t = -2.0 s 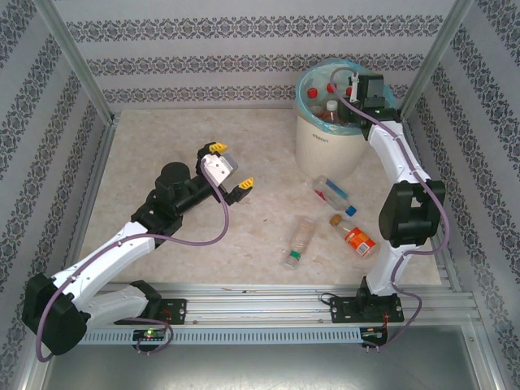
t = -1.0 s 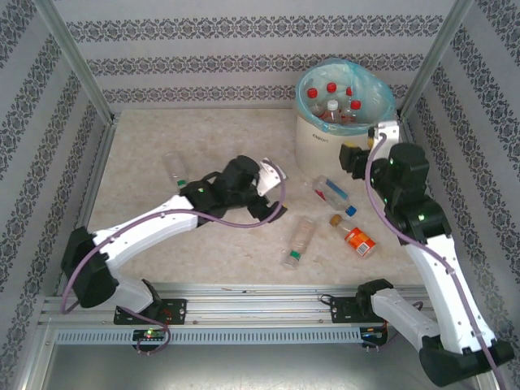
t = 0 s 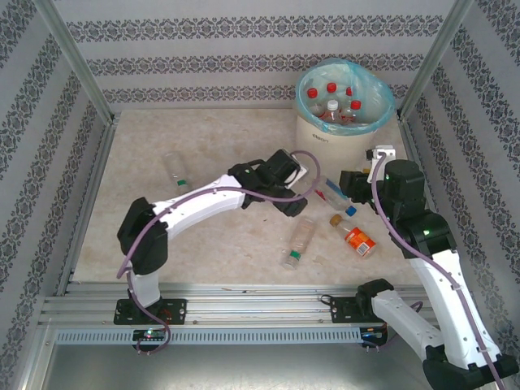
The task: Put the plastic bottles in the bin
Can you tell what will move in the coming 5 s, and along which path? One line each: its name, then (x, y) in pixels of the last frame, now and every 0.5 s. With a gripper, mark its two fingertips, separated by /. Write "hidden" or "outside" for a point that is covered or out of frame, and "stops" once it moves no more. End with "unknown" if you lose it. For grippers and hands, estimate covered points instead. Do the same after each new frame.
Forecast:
clear bottle with white label and green band: (299, 241) (299, 241) (298, 240) (292, 238) (289, 239) (289, 239) (289, 237) (286, 220) (271, 175) (256, 155) (255, 149)
robot's left gripper: (277, 185)/(298, 203) (288, 215)/(307, 234) (297, 224)/(315, 238) (293, 229)/(308, 240) (283, 181)/(299, 190) (284, 196)/(305, 206) (283, 225)/(301, 238) (286, 216)/(299, 226) (259, 147)/(272, 148) (252, 143)/(254, 139) (249, 135)/(247, 132)
robot's right gripper: (345, 172)/(363, 171) (348, 178)/(366, 178) (348, 177)/(367, 177) (348, 173)/(367, 174) (339, 164)/(356, 163) (339, 160)/(357, 158) (344, 160)/(362, 159) (346, 162)/(365, 160) (321, 162)/(335, 155) (267, 184)/(282, 165) (266, 176)/(279, 159)

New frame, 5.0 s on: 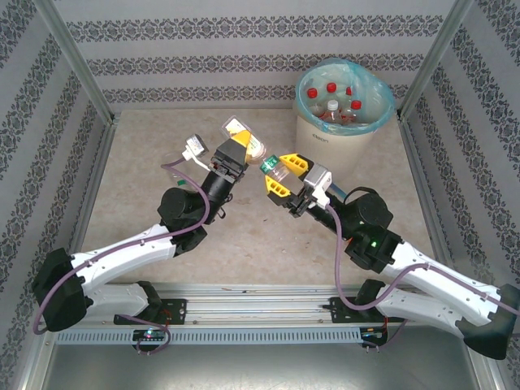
clear bottle with white label and green band: (255, 149) (256, 147) (255, 146) (285, 124) (314, 101) (339, 86) (344, 100) (346, 110) (346, 114) stops
robot's left gripper: (249, 135)/(247, 132) (251, 132)/(246, 131) (249, 131)/(244, 130) (196, 129)/(206, 130) (219, 123)/(249, 129) (241, 140)/(269, 153) (247, 148)/(273, 162) (248, 149)/(274, 164) stops
robot's right gripper: (266, 176)/(279, 159) (264, 173)/(278, 155) (267, 168)/(277, 156) (318, 125)/(333, 117) (338, 88)/(352, 84) (342, 83)/(355, 81) (338, 92)/(350, 90) (340, 103)/(352, 101) (334, 110)/(345, 108) (334, 108)/(345, 107) (351, 104)/(363, 104)

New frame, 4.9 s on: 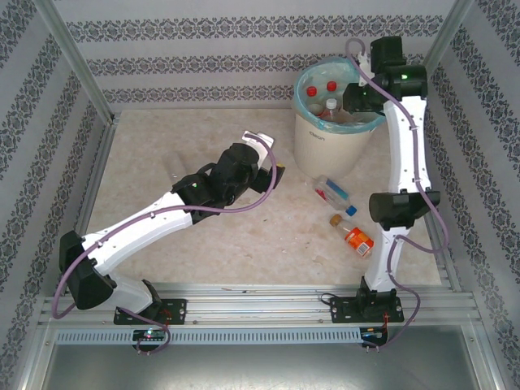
brown coffee bottle: hidden hidden hidden hidden hidden hidden hidden hidden (191, 202) (197, 202) (232, 175)
robot's left gripper: (250, 150)/(277, 165) (257, 148)/(282, 163) (257, 149)/(283, 163) (253, 154)/(280, 166) (250, 157)/(277, 169) (225, 147)/(253, 160) (167, 157)/(197, 162) (167, 193)/(193, 198) (176, 209)/(197, 214) (188, 210)/(202, 214) (217, 188)/(229, 196)
robot's right gripper: (349, 104)/(360, 104) (351, 111)/(362, 111) (342, 123)/(353, 123) (336, 110)/(351, 111) (334, 109)/(348, 111) (345, 88)/(362, 90) (322, 114)/(340, 111) (302, 131)/(319, 125) (305, 133)/(323, 126) (310, 136)/(329, 128) (306, 141)/(324, 131)

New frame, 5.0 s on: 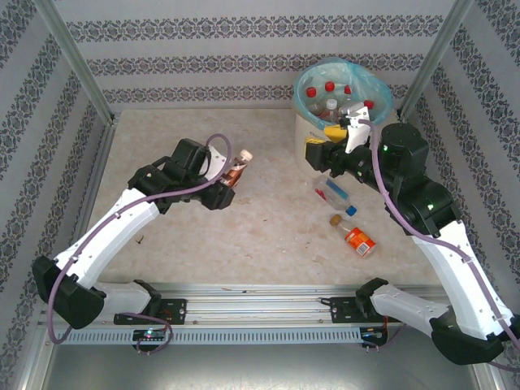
brown coffee bottle: (232, 175) (253, 156) (255, 156) (259, 158) (261, 159) (272, 130) (326, 92) (347, 106) (344, 110) stops
robot's left gripper: (218, 187)/(230, 196) (241, 164)/(252, 177) (247, 159)/(256, 175) (253, 161)/(260, 178) (257, 159)/(265, 176) (248, 131)/(271, 162) (245, 112)/(274, 137) (256, 112)/(283, 137) (254, 111)/(281, 135) (254, 111)/(282, 134) (249, 109)/(279, 131)
robot's right gripper: (305, 141)/(324, 131) (296, 140)/(311, 128) (275, 144)/(285, 128) (267, 143)/(271, 132) (265, 143)/(268, 135) (272, 118)/(278, 111) (332, 53)/(343, 50) (340, 78)/(349, 77) (336, 81)/(344, 80) (333, 86)/(344, 84) (326, 87)/(337, 86)

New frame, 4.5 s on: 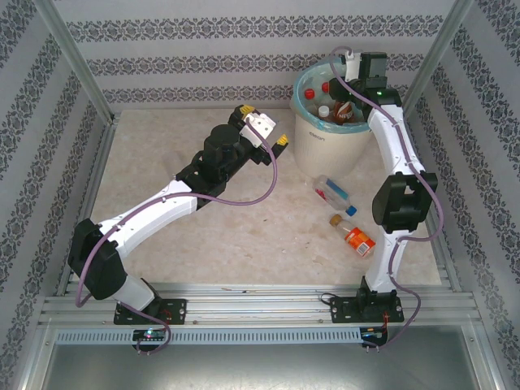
clear bottle with green band: (176, 172) (176, 172) (176, 172) (176, 172) (176, 172) (176, 172) (176, 172) (178, 156) (199, 139) (240, 127) (245, 129)
robot's left gripper: (254, 111)/(282, 134) (250, 109)/(279, 131) (236, 107)/(267, 125) (175, 122)/(206, 119) (142, 146)/(168, 134) (157, 160)/(178, 149) (164, 176)/(184, 166) (167, 174)/(180, 168) (202, 120)/(219, 123) (240, 127)/(255, 140) (249, 124)/(264, 140)
robot's right gripper: (333, 86)/(344, 84) (326, 87)/(337, 86) (331, 90)/(339, 90) (337, 92)/(352, 94) (324, 78)/(341, 79) (325, 97)/(342, 99) (327, 100)/(344, 101) (330, 102)/(347, 103) (295, 112)/(312, 105) (261, 142)/(274, 119) (256, 142)/(267, 115)

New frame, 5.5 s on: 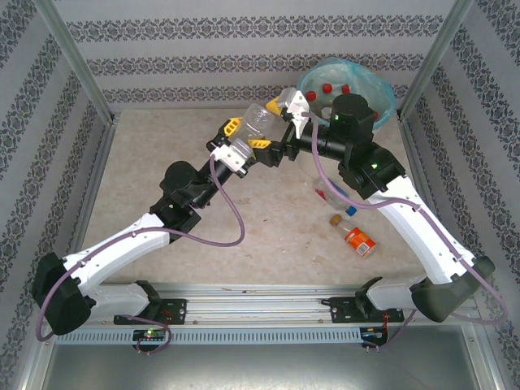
clear bottle with green band: (250, 132) (250, 133) (263, 120) (331, 71) (339, 82) (341, 88) (340, 96) stops
robot's left gripper: (245, 121)/(262, 136) (244, 121)/(261, 136) (237, 116)/(267, 140) (235, 115)/(267, 140) (233, 115)/(266, 139) (235, 115)/(267, 140) (236, 115)/(268, 140) (233, 116)/(265, 139) (244, 125)/(273, 150) (245, 138)/(272, 162) (238, 153)/(265, 174)
robot's right gripper: (249, 141)/(267, 109) (250, 136)/(258, 118) (266, 120)/(277, 105) (319, 74)/(340, 67) (353, 73)/(373, 69) (353, 85)/(380, 80) (349, 90)/(371, 87) (338, 91)/(359, 90) (341, 110)/(368, 109) (345, 171)/(371, 173) (341, 208)/(364, 217)

